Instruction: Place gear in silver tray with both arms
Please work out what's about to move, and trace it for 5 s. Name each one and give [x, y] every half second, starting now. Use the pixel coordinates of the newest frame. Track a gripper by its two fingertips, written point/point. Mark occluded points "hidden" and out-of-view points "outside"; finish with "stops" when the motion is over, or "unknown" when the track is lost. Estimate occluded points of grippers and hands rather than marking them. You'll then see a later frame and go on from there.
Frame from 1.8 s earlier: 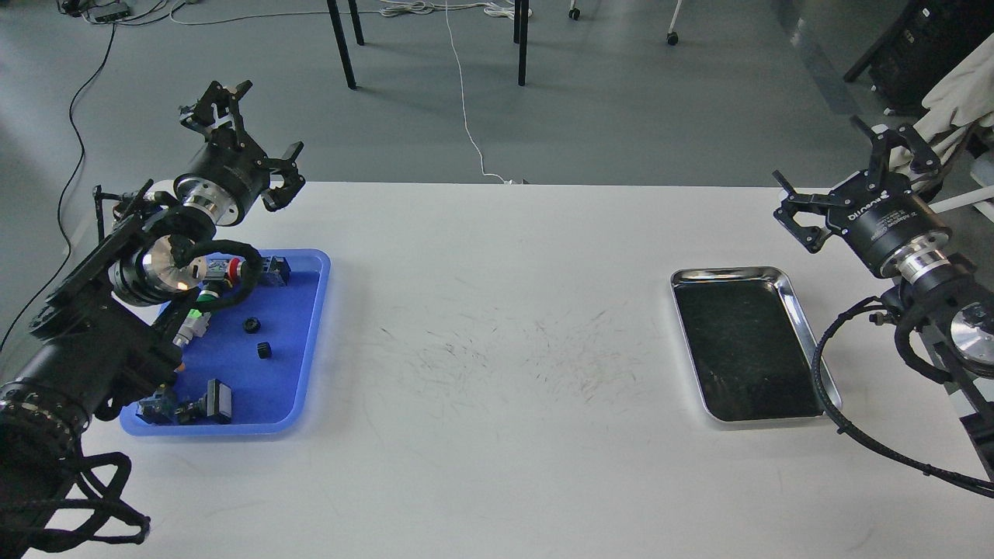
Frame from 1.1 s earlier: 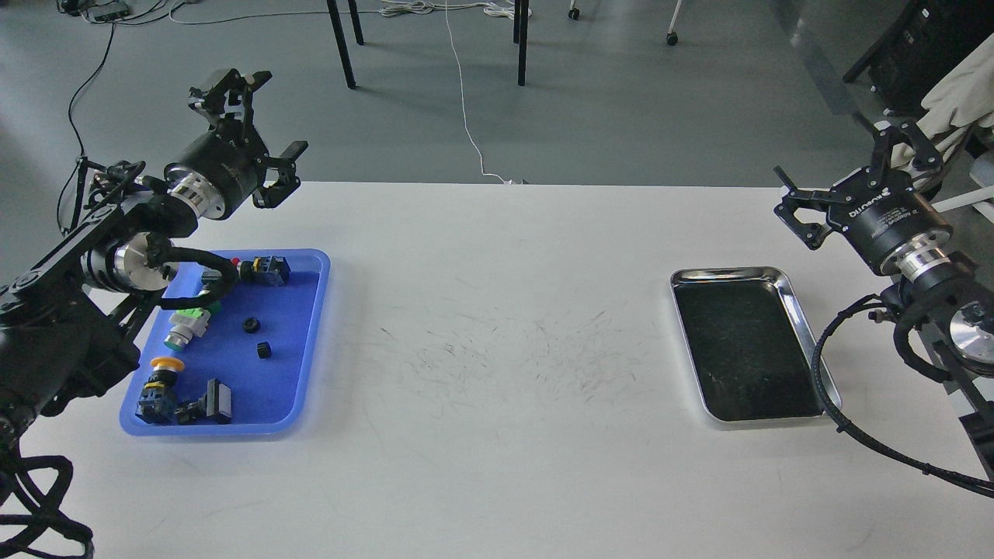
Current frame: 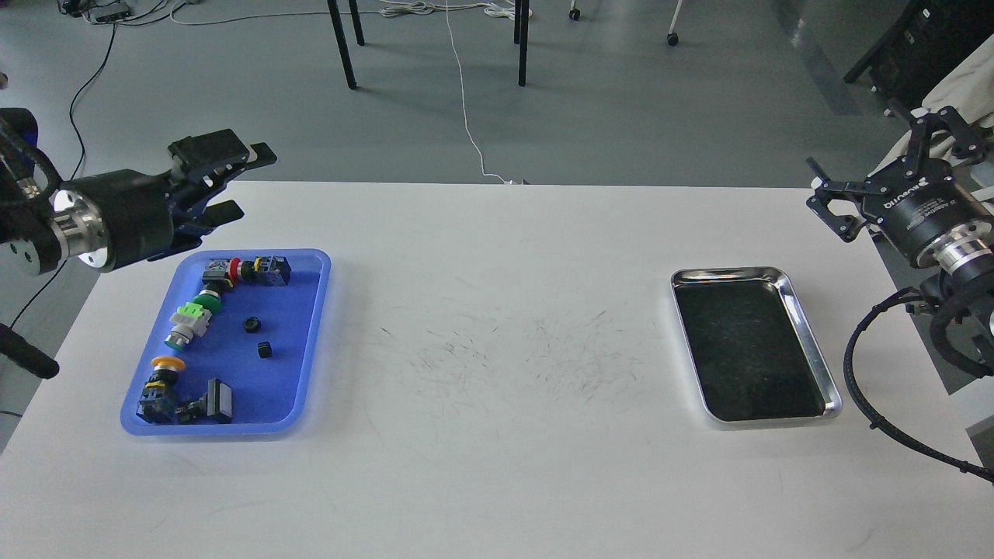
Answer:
robot's left gripper: [267, 179]/[232, 227] [256, 281]/[195, 292] [258, 300]/[196, 289] [279, 315]/[227, 304] [279, 326]/[230, 316] [272, 322]/[231, 314] [271, 324]/[237, 318] [257, 322]/[249, 321] [252, 307]/[245, 305] [442, 225]/[436, 222] [599, 317]/[592, 314]
robot's right gripper: [891, 102]/[815, 155] [891, 107]/[816, 160] [891, 116]/[817, 168] [899, 120]/[823, 171] [897, 121]/[822, 171] [898, 122]/[823, 172] [898, 123]/[823, 173] stops

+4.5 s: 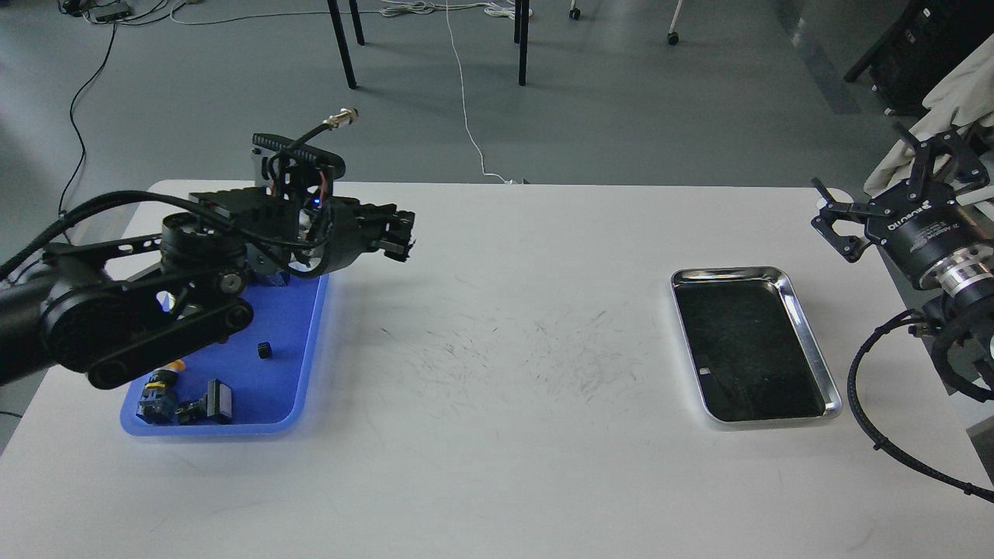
robot's left gripper: [477, 236]/[470, 233] [595, 319]/[588, 316] [572, 316]/[565, 313] [574, 336]/[564, 332] [580, 343]/[561, 337] [592, 353]/[556, 343] [599, 273]/[542, 276] [456, 121]/[427, 170] [247, 102]/[278, 167] [224, 135]/[266, 196] [218, 158]/[255, 218]
robot's right gripper: [896, 126]/[821, 176] [899, 130]/[824, 180] [899, 130]/[824, 179] [896, 134]/[821, 183] [895, 138]/[821, 187] [893, 139]/[819, 188] [892, 136]/[818, 186] [887, 87]/[807, 142] outside/[698, 86] [595, 234]/[650, 253] [552, 333]/[610, 327]

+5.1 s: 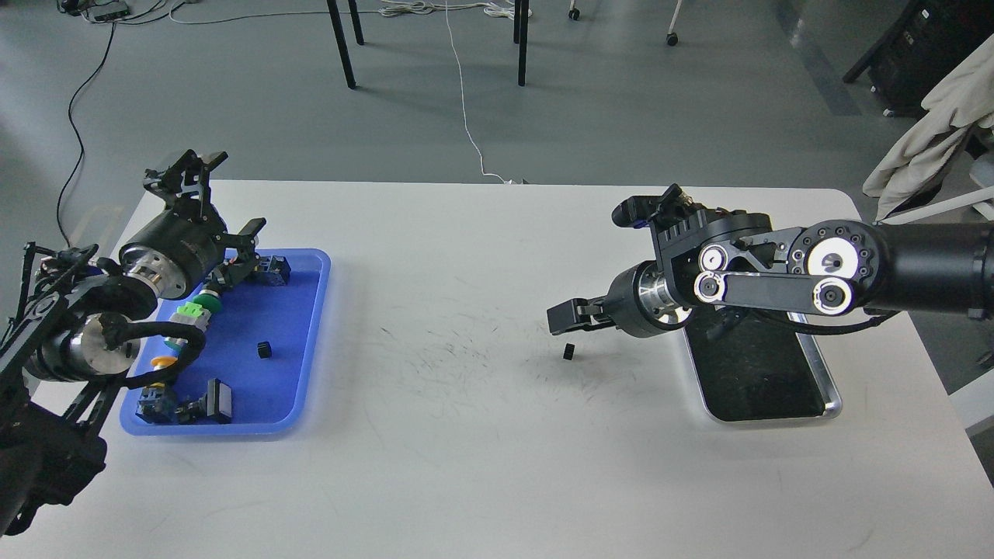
robot's left gripper: [218, 158]/[255, 218] [217, 157]/[255, 217] [214, 154]/[253, 214] [207, 151]/[246, 211] [202, 149]/[241, 209] stops
robot's right gripper: [552, 339]/[609, 331] [555, 343]/[610, 333] [551, 353]/[600, 341] [547, 357]/[589, 346] [562, 356]/[582, 350] [570, 342]/[571, 342] [645, 278]/[646, 277] [758, 308]/[760, 307] [774, 319]/[775, 319] [751, 325]/[753, 325] [716, 344]/[761, 323]

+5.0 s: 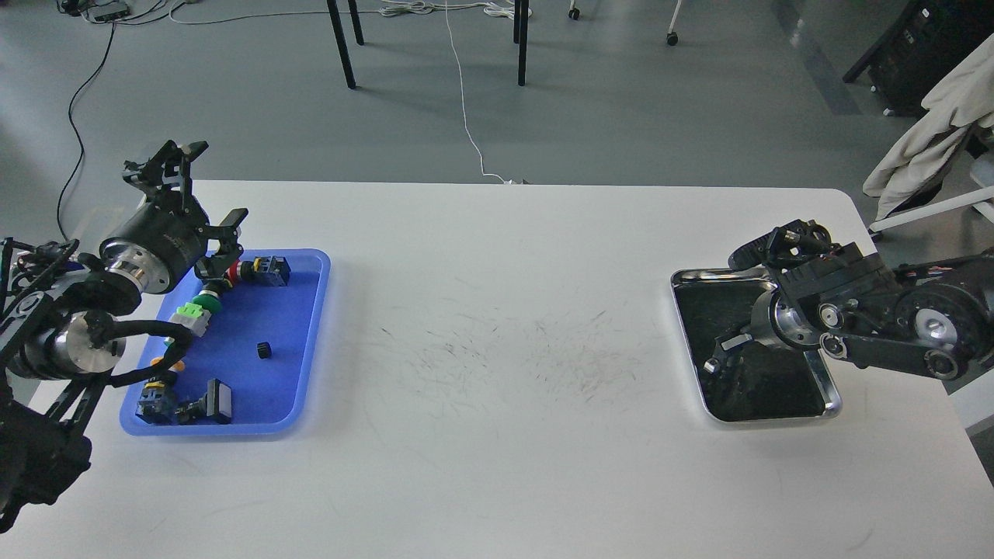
robot's left gripper: [199, 147]/[239, 208] [200, 149]/[239, 208] [191, 143]/[231, 203] [167, 154]/[195, 220] [256, 251]/[220, 284] [288, 336]/[235, 327] [286, 344]/[242, 333] [285, 355]/[256, 347] [265, 351]/[260, 349] [299, 265]/[295, 264] [541, 277]/[536, 277]
robot's right gripper: [718, 343]/[759, 323] [682, 325]/[737, 309] [647, 155]/[681, 199] [797, 112]/[742, 172] [821, 165]/[757, 208] [812, 193]/[750, 236] [811, 193]/[749, 236] [814, 193]/[751, 236] [812, 193]/[750, 236] [814, 176]/[752, 224] [823, 166]/[773, 225]

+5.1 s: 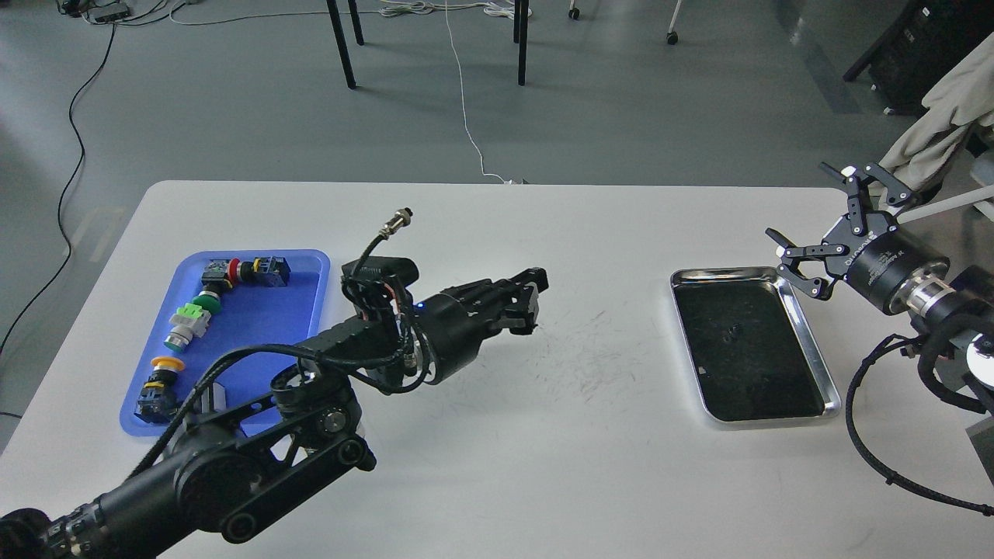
small black gear 2: hidden hidden hidden [586, 335] [595, 328] [612, 318] [620, 313] [613, 317] hidden hidden hidden
robot's left gripper: [569, 292]/[564, 291] [560, 354]/[554, 353] [567, 354]/[546, 355] [593, 319]/[544, 329] [491, 166]/[454, 199] [403, 137]/[369, 173] stops
robot's right gripper: [826, 168]/[777, 227] [834, 193]/[795, 254] [826, 179]/[788, 242] [784, 151]/[754, 218] [648, 191]/[665, 247] [606, 257]/[661, 264] [611, 286]/[664, 275] [605, 309]/[656, 295] [583, 321]/[633, 306] [588, 320]/[618, 311] [597, 315]/[605, 313]

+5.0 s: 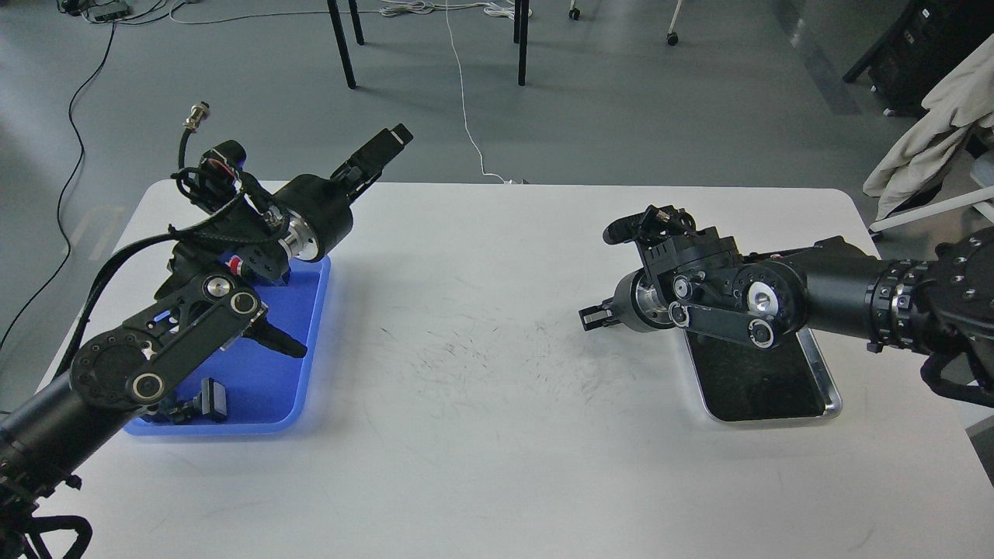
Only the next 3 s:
robot's left gripper: [401, 130]/[369, 168] [398, 130]/[366, 167] [401, 132]/[369, 169] [400, 132]/[368, 170] [401, 134]/[369, 172] [391, 123]/[361, 162] [279, 88]/[299, 152]
robot's right gripper: [596, 316]/[603, 314] [649, 279]/[657, 278] [734, 332]/[743, 331] [730, 357]/[767, 349] [714, 335]/[772, 326] [661, 215]/[707, 243] [793, 94]/[736, 157]

